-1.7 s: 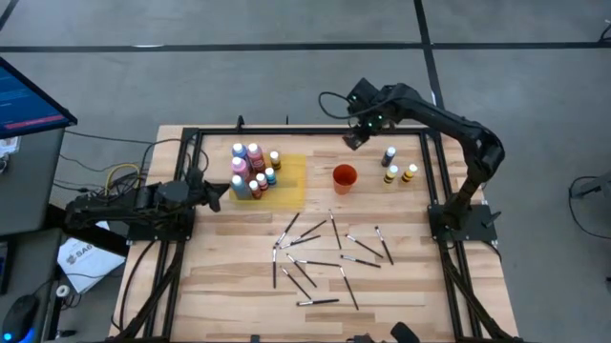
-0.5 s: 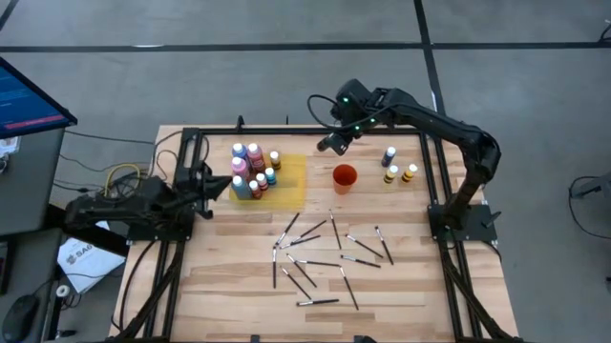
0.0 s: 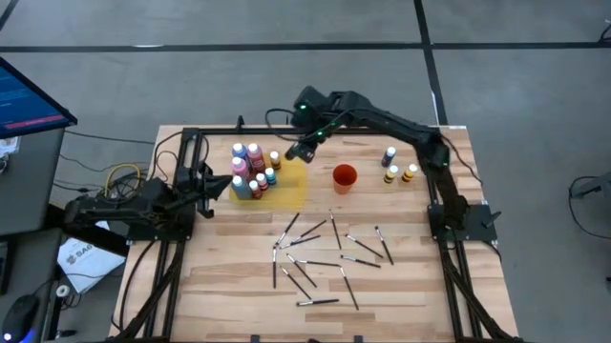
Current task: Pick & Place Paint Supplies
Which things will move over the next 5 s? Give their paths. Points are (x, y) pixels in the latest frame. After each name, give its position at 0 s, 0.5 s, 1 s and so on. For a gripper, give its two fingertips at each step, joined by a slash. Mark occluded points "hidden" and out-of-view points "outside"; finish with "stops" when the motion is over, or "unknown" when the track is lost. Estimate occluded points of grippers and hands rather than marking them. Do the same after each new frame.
robot's right gripper: (299, 148)/(302, 143) (290, 159)/(292, 154) (292, 161)/(295, 157) (290, 158)/(293, 153) (299, 158)/(302, 153) (297, 160)/(300, 154) (295, 162)/(299, 152) (310, 150)/(316, 140) (359, 136)/(368, 127) (381, 150)/(391, 143) (384, 155)/(394, 148)

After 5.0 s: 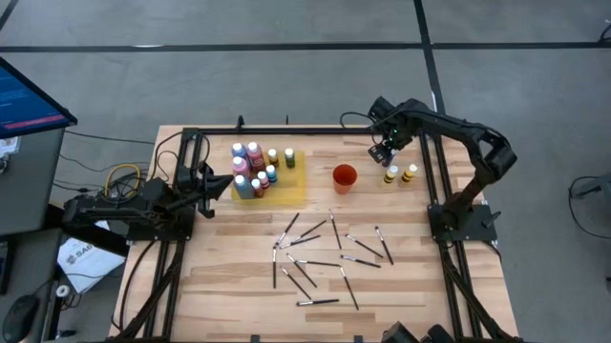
dark blue paint bottle: (388, 157) (386, 155) (384, 153) hidden hidden hidden hidden hidden (289, 170) stops
robot's right gripper: (384, 155)/(394, 148) (386, 153)/(391, 149) (383, 148)/(388, 144) (347, 135)/(351, 130) (305, 150)/(308, 144) (298, 164)/(301, 159) (295, 166)/(297, 160) (298, 164)/(300, 157) (295, 165)/(299, 155) (295, 162)/(300, 152) (299, 162)/(303, 152)

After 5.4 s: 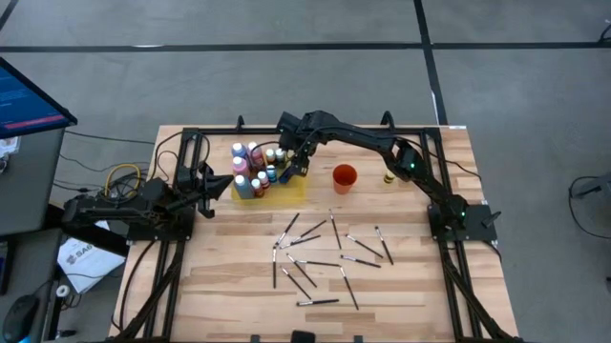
robot's left gripper: (233, 177)/(233, 177) (233, 177)/(233, 177) (233, 177)/(233, 177) (233, 177)/(233, 177) (233, 177)/(233, 177) (213, 161)/(213, 161) (239, 138)/(239, 138) (299, 141)/(300, 143) (292, 159)/(300, 165) (287, 168)/(294, 175) (292, 167)/(298, 176)
robot's right gripper: (297, 162)/(300, 152) (287, 168)/(286, 158) (290, 175)/(287, 166) (294, 175)/(291, 164) (304, 152)/(303, 138) (343, 151)/(342, 137) (377, 157)/(372, 142) (391, 155)/(388, 142) (388, 160)/(386, 148) (387, 157)/(385, 146) (386, 153)/(385, 142)

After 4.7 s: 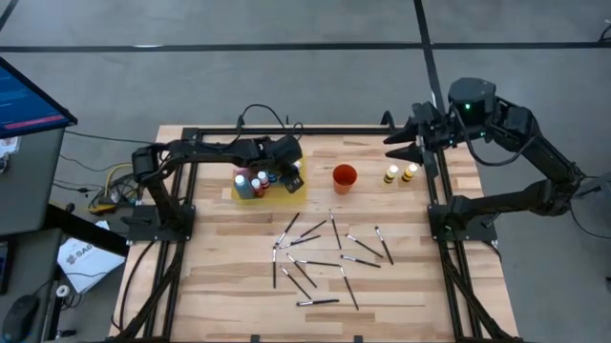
dark blue paint bottle: (290, 172) (290, 172) (290, 172) (292, 171) (293, 169) (297, 134) (305, 137) (309, 140) (310, 140) (310, 140) (302, 149)
robot's left gripper: (290, 166)/(296, 174) (289, 167)/(295, 176) (285, 171)/(291, 180) (286, 176)/(289, 181) (289, 173)/(291, 175) (294, 138)/(296, 140) (299, 138)/(300, 141) (303, 142)/(304, 145) (303, 141)/(304, 144) (300, 143)/(300, 144) (247, 123)/(251, 128)
robot's right gripper: (386, 155)/(385, 143) (386, 153)/(385, 142) (386, 152)/(385, 140) (386, 152)/(385, 141) (385, 149)/(384, 137) (345, 139)/(349, 125) (312, 132)/(313, 116) (313, 137)/(314, 122) (313, 134)/(313, 126) (314, 131)/(315, 125) (290, 145)/(292, 139)

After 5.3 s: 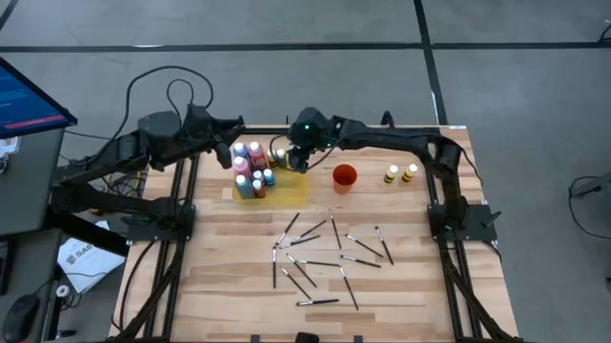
yellow paint bottle: (390, 174) (390, 174) (390, 174) (390, 174) (390, 174) (390, 174) (390, 174) (389, 171) (384, 164) (380, 157) (377, 152)
robot's left gripper: (241, 121)/(245, 126) (241, 123)/(246, 128) (241, 123)/(246, 128) (241, 123)/(246, 128) (233, 121)/(238, 126) (229, 144)/(230, 145) (231, 158)/(231, 158) (236, 169)/(236, 169) stops
robot's right gripper: (287, 151)/(289, 145) (286, 155)/(288, 149) (286, 155)/(288, 148) (285, 155)/(287, 147) (286, 150)/(290, 136) (338, 151)/(344, 138) (374, 163)/(383, 151) (386, 171)/(396, 160) (389, 172)/(396, 166) (388, 168)/(392, 164) (356, 138)/(360, 133)

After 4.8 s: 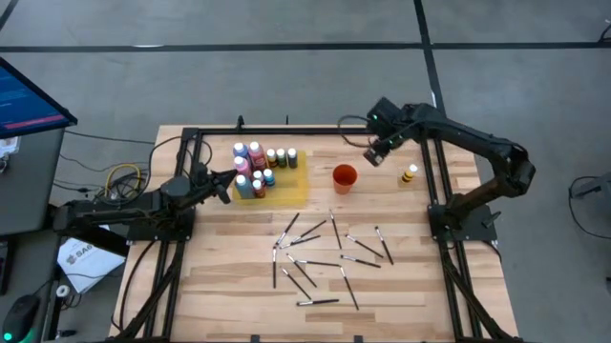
yellow paint bottle: (377, 152) hidden hidden hidden hidden (300, 164) stops
robot's right gripper: (375, 149)/(379, 144) (323, 141)/(326, 135) (298, 165)/(300, 159) (299, 164)/(300, 158) (302, 162)/(303, 156) (298, 164)/(300, 154) (301, 157)/(304, 143) (332, 149)/(341, 137) (391, 169)/(403, 160) (404, 171)/(418, 165) (404, 171)/(416, 165)

